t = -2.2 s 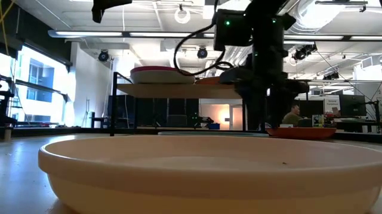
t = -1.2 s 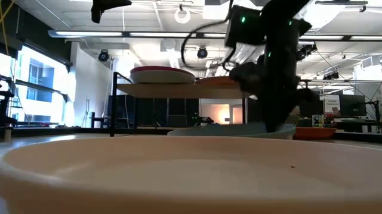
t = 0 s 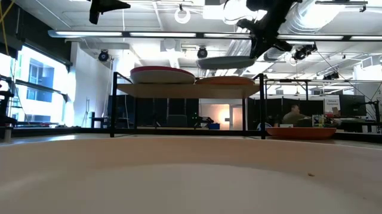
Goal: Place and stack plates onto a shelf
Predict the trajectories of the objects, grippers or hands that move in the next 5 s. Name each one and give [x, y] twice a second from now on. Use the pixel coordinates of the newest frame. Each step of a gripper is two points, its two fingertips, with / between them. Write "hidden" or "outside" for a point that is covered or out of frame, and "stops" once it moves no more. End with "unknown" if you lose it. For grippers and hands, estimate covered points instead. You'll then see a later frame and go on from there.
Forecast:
grey-green plate: [226, 62] [226, 72] [227, 74] [227, 74] [227, 74] [227, 74] [227, 74] [227, 74] [227, 74] [226, 75] [224, 76]
robot's left gripper: [131, 6]/outside [131, 6]/outside [131, 5]/outside [131, 5]/outside [130, 6]/outside [130, 7]/outside [133, 19]/[136, 13] [171, 62]/[171, 62] [164, 83]/[164, 83] [163, 78]/[163, 78] [164, 39]/[164, 39]
robot's right gripper: [251, 62]/[251, 62] [250, 71]/[250, 71] [247, 70]/[249, 70] [255, 54]/[264, 57] [266, 71]/[267, 71] [265, 83]/[265, 83] [252, 48]/[252, 48] [247, 28]/[247, 28] [245, 27]/[245, 27] [252, 57]/[252, 57] [254, 77]/[254, 77]

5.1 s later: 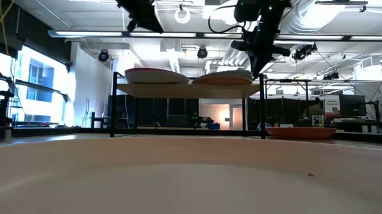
grey-green plate: [224, 76] [223, 77] [223, 77] [219, 77] [215, 77] stops
light orange plate: [222, 81] [221, 81] [221, 81] [218, 81] [215, 81] stops
wooden shelf with black frame: [188, 100] [188, 100] [188, 100] [185, 100] [182, 100] stops
robot's left gripper: [162, 33]/[162, 33] [155, 19]/[155, 19] [147, 5]/[147, 5] [144, 2]/[144, 2] [144, 2]/[144, 2] [143, 1]/[143, 1] outside outside stops
robot's right gripper: [253, 77]/[253, 77] [255, 74]/[255, 74] [247, 74]/[247, 74] [259, 71]/[259, 71] [253, 78]/[253, 78] [250, 69]/[250, 69] [267, 45]/[267, 45] [265, 32]/[265, 32] [313, 98]/[320, 98] [322, 117]/[340, 117] [322, 122]/[336, 126]

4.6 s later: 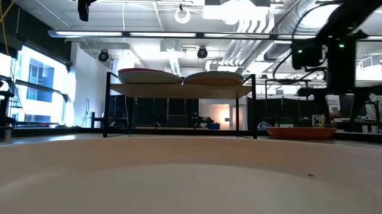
red-orange plate: [301, 133] [301, 133] [301, 133] [296, 123] [285, 96] [255, 45] [217, 54] [216, 70] stops
robot's right gripper: [330, 123]/[349, 124] [320, 124]/[334, 128] [322, 135]/[334, 138] [325, 135]/[325, 135] [321, 93]/[321, 93] [281, 47]/[281, 47] [241, 54]/[241, 54] [238, 72]/[238, 72] [236, 71]/[238, 71] [235, 55]/[244, 61] [249, 21]/[258, 28]

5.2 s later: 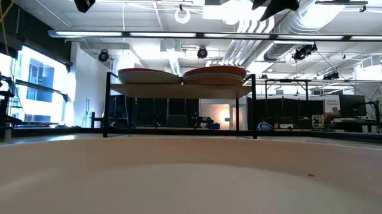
coral pink plate: hidden hidden hidden hidden hidden hidden hidden [138, 20] [145, 60] [149, 70] [150, 70]
robot's left gripper: outside outside outside outside outside outside outside [140, 42]/[140, 42] [133, 69]/[133, 69] [136, 74]/[137, 73] [143, 45]/[147, 38]
robot's right gripper: [253, 12]/[260, 21] outside/[234, 5] outside outside/[235, 5] outside/[236, 8] outside/[236, 10] outside/[236, 10] outside/[236, 12] outside/[237, 15] [234, 0]/[238, 17] outside/[240, 9]

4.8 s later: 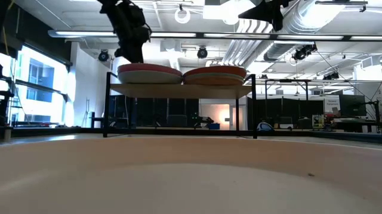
black plate: hidden hidden hidden hidden hidden hidden [240, 1] [215, 46] [215, 68] stops
robot's left gripper: [138, 68]/[142, 65] outside outside outside outside outside outside outside outside outside outside
robot's right gripper: outside/[238, 16] [311, 14]/[308, 34] outside outside outside outside outside [237, 51]/[237, 51] [237, 72]/[237, 72] [230, 64]/[234, 66] [242, 22]/[246, 33]

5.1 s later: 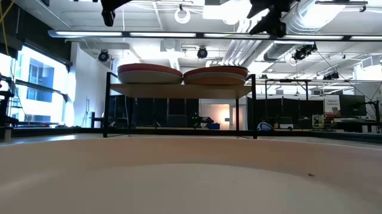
pale peach plate: [200, 183] [200, 183] [200, 183] [200, 183] [206, 185] [224, 8] [183, 13] [155, 46] [150, 68] stops
robot's left gripper: outside [141, 15]/[141, 2] [141, 17]/[141, 4] [140, 24]/[140, 11] [137, 15]/[137, 3] outside outside outside outside outside outside
robot's right gripper: [246, 21]/[249, 33] [253, 12]/[255, 34] [243, 38]/[243, 66] [280, 141]/[289, 157] [286, 166]/[287, 166] [242, 36]/[242, 36] [207, 26]/[207, 26] [175, 58]/[175, 58] [175, 74]/[175, 74] [179, 54]/[186, 60] [217, 27]/[224, 33]

